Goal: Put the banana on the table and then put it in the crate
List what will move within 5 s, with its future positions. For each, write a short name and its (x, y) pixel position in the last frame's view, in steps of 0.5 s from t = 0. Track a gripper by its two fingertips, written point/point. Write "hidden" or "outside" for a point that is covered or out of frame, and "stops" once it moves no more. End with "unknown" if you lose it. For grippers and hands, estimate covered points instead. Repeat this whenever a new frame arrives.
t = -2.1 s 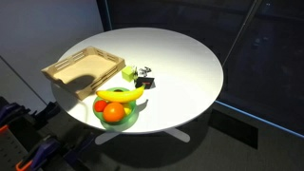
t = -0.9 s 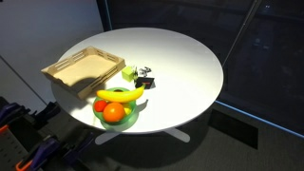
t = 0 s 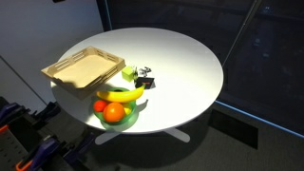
gripper: (60, 3)/outside (76, 23)/(79, 11) (105, 30)/(102, 16) (118, 50)/(114, 35) (123, 65)/(120, 50) (125, 73)/(121, 58) (124, 73)/(121, 58) (123, 78)/(120, 62) (127, 86)/(124, 70) (128, 95)/(125, 78) (130, 102)/(127, 85)

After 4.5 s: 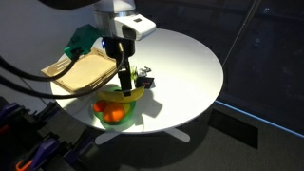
yellow banana: (120, 96) (120, 96) (120, 96) (121, 97) (121, 93) (120, 89) (119, 84) (117, 79) (112, 75) (105, 75) (102, 80)
gripper: (128, 95)/(125, 79) (130, 102)/(127, 85) (129, 106)/(126, 89) (129, 109)/(126, 94) (128, 106)/(127, 98) (128, 98)/(126, 91) (129, 89)/(126, 83) (129, 81)/(125, 76) (125, 74)/(120, 71) (120, 74)/(114, 71) (117, 79)/(110, 76)

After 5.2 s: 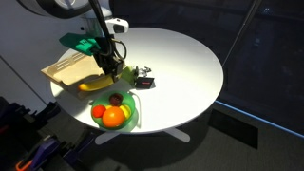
yellow banana: (102, 82) (100, 88) (99, 90) (100, 90) (102, 92) (105, 94) (106, 94) stops
gripper: (116, 82)/(110, 78) (114, 89)/(108, 85) (114, 91)/(108, 87) (114, 89)/(108, 85) (115, 89)/(109, 86) (118, 91)/(107, 85) (120, 91)/(107, 83) (121, 88)/(109, 80) (122, 81)/(109, 74) (115, 76)/(103, 68) (106, 70)/(94, 62)

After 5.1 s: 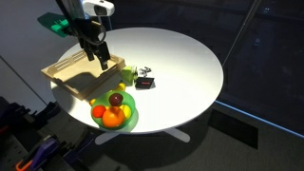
gripper: (105, 69)/(93, 61) (101, 62)/(89, 54) (96, 59)/(83, 51) (96, 60)/(83, 52) (96, 61)/(83, 53) (100, 67)/(87, 59) (105, 69)/(92, 61) (110, 72)/(97, 64) (111, 79)/(100, 70) (111, 85)/(102, 75) (113, 89)/(104, 78)

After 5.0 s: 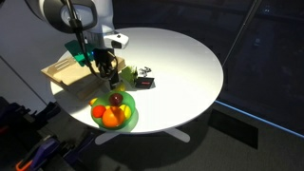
yellow banana: (108, 95) (108, 95) (108, 95) (108, 95) (108, 95) (108, 94) (109, 93) (110, 92) (111, 90) (110, 84) (107, 78)
gripper: (113, 89)/(104, 78) (116, 90)/(107, 80) (118, 91)/(109, 81) (119, 92)/(110, 82) (120, 93)/(110, 83) (121, 94)/(111, 85) (119, 94)/(113, 89) (119, 93)/(115, 89) (121, 90)/(116, 86) (121, 83)/(116, 79) (118, 75)/(113, 72)

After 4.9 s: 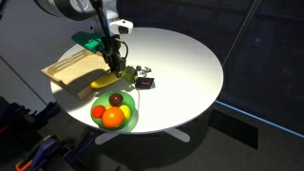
yellow banana: (109, 79) (102, 75) (95, 70) (94, 70) (92, 70) (91, 70) (90, 71) (90, 70) (90, 70) (90, 71) (92, 73)
gripper: (120, 77)/(115, 74) (112, 71)/(107, 68) (105, 68)/(99, 65) (102, 68)/(96, 65) (101, 68)/(96, 65) (101, 68)/(96, 65) (100, 69)/(94, 66) (99, 66)/(93, 64) (99, 66)/(94, 64) (100, 67)/(94, 66) (101, 68)/(95, 66)

